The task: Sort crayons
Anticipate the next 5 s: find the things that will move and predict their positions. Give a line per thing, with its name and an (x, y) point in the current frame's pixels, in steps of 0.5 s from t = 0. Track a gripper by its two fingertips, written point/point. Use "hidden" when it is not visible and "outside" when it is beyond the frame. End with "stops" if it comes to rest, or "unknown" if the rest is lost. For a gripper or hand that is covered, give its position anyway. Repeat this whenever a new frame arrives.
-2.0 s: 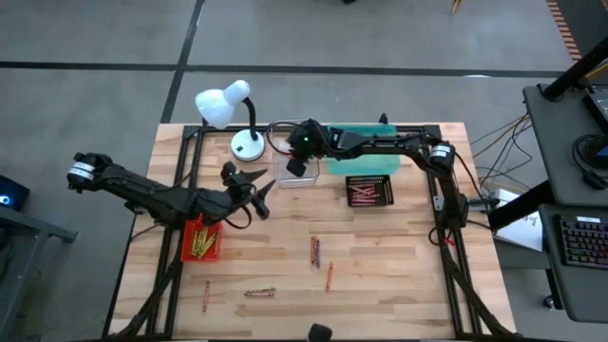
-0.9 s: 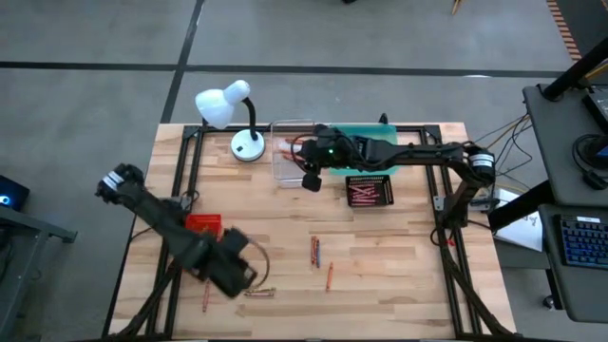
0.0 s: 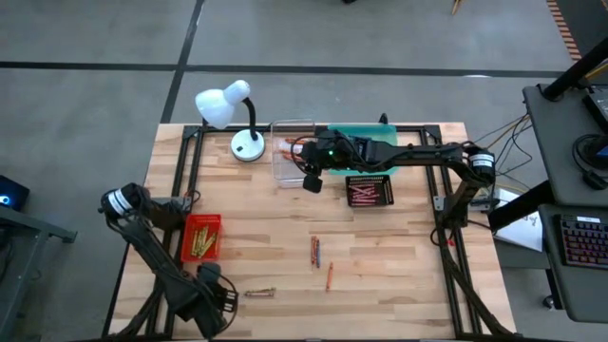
pink crayon: hidden hidden hidden hidden hidden (247, 255) (270, 217) (282, 204) (270, 203) stops
robot's left gripper: (206, 293)/(216, 296) (204, 294)/(211, 297) (195, 293)/(203, 296) (202, 297)/(207, 298) (207, 295)/(208, 295) (250, 253)/(250, 253) (278, 213)/(278, 213) (292, 211)/(292, 211) (268, 203)/(268, 203) stops
robot's right gripper: (295, 162)/(297, 157) (296, 162)/(297, 157) (294, 161)/(296, 156) (295, 161)/(296, 157) (298, 171)/(299, 166) (299, 199)/(298, 195) (294, 219)/(292, 214) (297, 218)/(295, 213) (290, 210)/(289, 204) (274, 214)/(273, 205) (272, 213)/(270, 204)

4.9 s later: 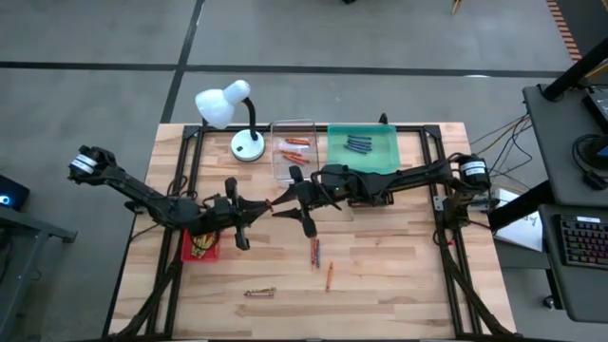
robot's left gripper: (270, 205)/(270, 205) (274, 205)/(274, 205) (278, 204)/(278, 205) (265, 188)/(269, 199) (256, 183)/(261, 194) (258, 184)/(262, 195) (260, 184)/(264, 196) (270, 209)/(272, 220) (272, 241)/(272, 252) (265, 269)/(264, 280) (266, 282)/(266, 293)
robot's right gripper: (273, 214)/(271, 205) (271, 212)/(269, 204) (271, 209)/(271, 208) (298, 193)/(298, 192) (374, 181)/(374, 181) (380, 180)/(380, 179) (375, 183)/(375, 176) (369, 183)/(371, 177) (365, 196)/(367, 189) (358, 214)/(359, 206) (357, 226)/(357, 218)

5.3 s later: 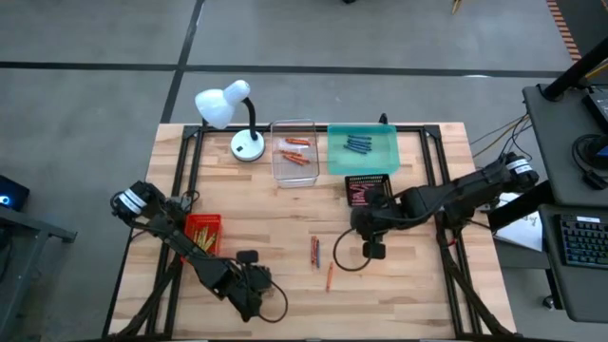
robot's left gripper: (263, 280)/(264, 291) (259, 273)/(260, 283) (257, 270)/(258, 277) (257, 270)/(257, 271) (236, 246)/(236, 246) (207, 238)/(207, 238) (202, 237)/(204, 238) (218, 232)/(220, 234) (245, 224)/(247, 227) stops
robot's right gripper: (358, 232)/(359, 224) (359, 233)/(359, 226) (358, 231)/(358, 223) (357, 231)/(358, 223) (355, 231)/(355, 223) (355, 230)/(355, 222) (355, 231)/(356, 222) (346, 232)/(349, 224) (341, 238)/(342, 230) (335, 260)/(332, 252) (333, 274)/(328, 268)

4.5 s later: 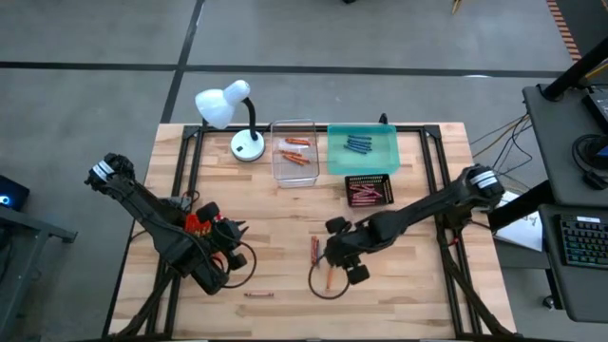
orange crayon: (330, 276) hidden hidden hidden hidden hidden hidden (295, 159) (295, 159) hidden hidden
robot's left gripper: (245, 223)/(247, 226) (245, 223)/(247, 226) (246, 223)/(247, 226) (246, 224)/(248, 227) (247, 225)/(248, 228) (243, 218)/(245, 221) (241, 212)/(243, 215) (241, 210)/(243, 213) (242, 212)/(244, 215) (243, 228)/(244, 231) (252, 246)/(254, 254)
robot's right gripper: (335, 260)/(332, 252) (333, 274)/(328, 268) (333, 276)/(329, 270) (332, 273)/(332, 273) (324, 245)/(324, 245) (298, 164)/(298, 164) (290, 148)/(290, 148) (296, 155)/(296, 155) (297, 158)/(297, 152) (291, 170)/(291, 163) (314, 208)/(311, 201)

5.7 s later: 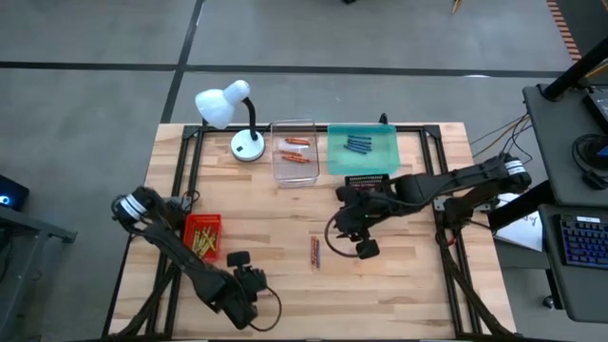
pink crayon: (258, 294) (258, 294) (258, 294) (263, 289) (282, 272) (293, 266) (302, 262) (306, 259) (309, 256) hidden hidden
robot's left gripper: (256, 278)/(257, 287) (257, 287)/(258, 296) (254, 289)/(256, 298) (255, 289)/(255, 289) (281, 271)/(281, 271) (301, 260)/(301, 260) (306, 261)/(306, 261) (307, 258)/(307, 258) (309, 254)/(309, 254) (307, 249)/(310, 258) (298, 236)/(304, 248)
robot's right gripper: (338, 237)/(335, 229) (343, 245)/(340, 237) (346, 254)/(344, 247) (348, 264)/(346, 256) (327, 274)/(324, 266) (326, 278)/(323, 269) (326, 277)/(323, 268) (320, 262)/(318, 253) (312, 261)/(311, 255) (312, 255)/(311, 254) (334, 195)/(335, 195)

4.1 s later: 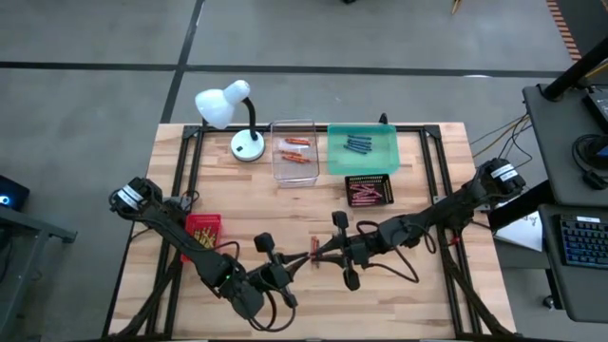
pink crayon: (310, 256) hidden hidden hidden hidden hidden hidden (362, 192) stops
robot's left gripper: (309, 254)/(309, 254) (306, 248)/(310, 259) (297, 236)/(303, 248) (297, 235)/(303, 248) (297, 235)/(303, 247) (305, 244)/(311, 253) (308, 241)/(313, 248) (307, 239)/(313, 244) (307, 238)/(313, 243) (305, 239)/(311, 244) (304, 242)/(309, 247)
robot's right gripper: (311, 259)/(311, 256) (311, 246)/(310, 246) (348, 185)/(348, 184) (366, 172)/(367, 171) (362, 175)/(365, 170) (354, 183)/(357, 177) (352, 226)/(353, 219) (353, 240)/(353, 233) stops

